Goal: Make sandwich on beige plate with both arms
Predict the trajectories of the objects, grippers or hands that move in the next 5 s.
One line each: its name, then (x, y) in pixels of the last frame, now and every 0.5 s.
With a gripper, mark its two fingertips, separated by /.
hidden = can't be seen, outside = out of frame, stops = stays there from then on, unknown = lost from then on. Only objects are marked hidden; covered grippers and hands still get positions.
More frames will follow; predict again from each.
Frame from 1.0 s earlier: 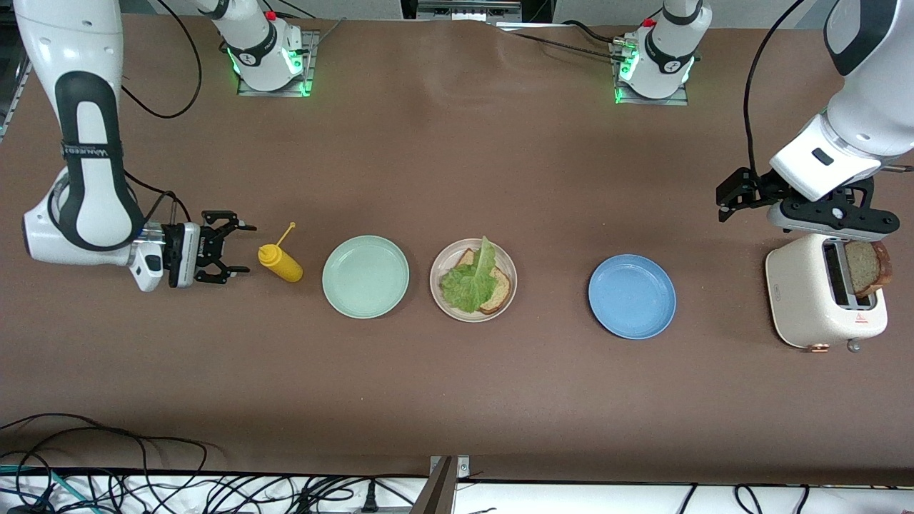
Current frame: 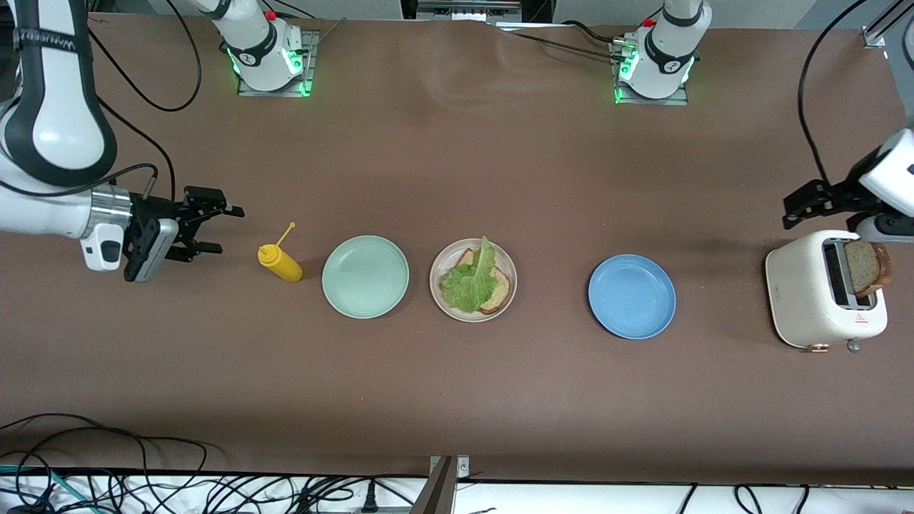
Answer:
brown-crusted bread slice: (865, 267) (865, 267) (865, 267) (865, 267) (865, 267) (871, 264) (848, 259) (742, 254) (598, 249) (501, 263) (474, 264)
robot's left gripper: (789, 223)/(847, 226) (844, 237)/(899, 241) (883, 251)/outside (863, 258)/(907, 262) (874, 261)/(881, 261) (884, 262)/(891, 263) (883, 240)/(888, 241) (765, 245)/(769, 248) (617, 242)/(619, 244) (516, 260)/(517, 262) (491, 262)/(492, 263)
robot's right gripper: (220, 246)/(241, 213) (174, 215)/(216, 200) (126, 205)/(175, 202) (115, 198)/(166, 197) (116, 195)/(167, 197) (131, 196)/(182, 196) (120, 195)/(171, 197) (89, 186)/(145, 189) (87, 192)/(143, 194) stops

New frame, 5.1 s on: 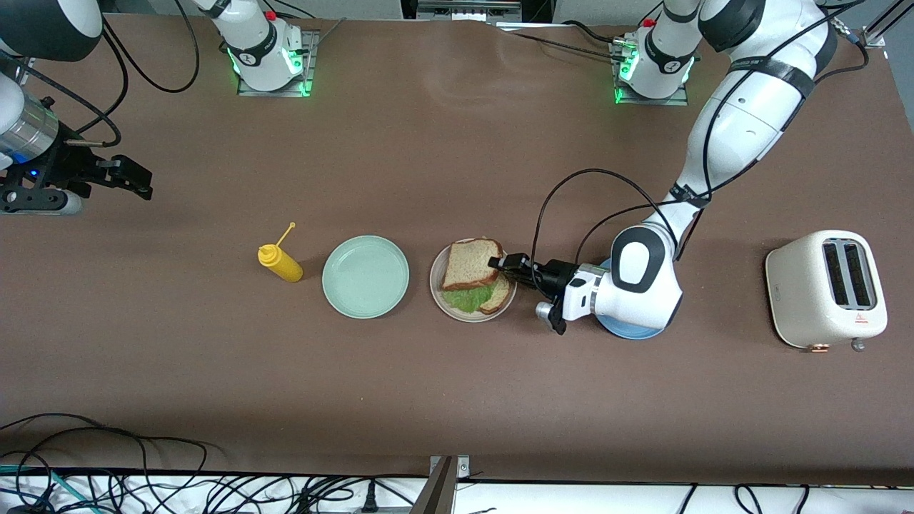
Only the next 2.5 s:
robot's left gripper: (490, 261)/(491, 263) (491, 263)/(499, 274) (519, 280)/(536, 302) (577, 292)/(603, 318) (638, 263)/(680, 288) (700, 221)/(760, 233)

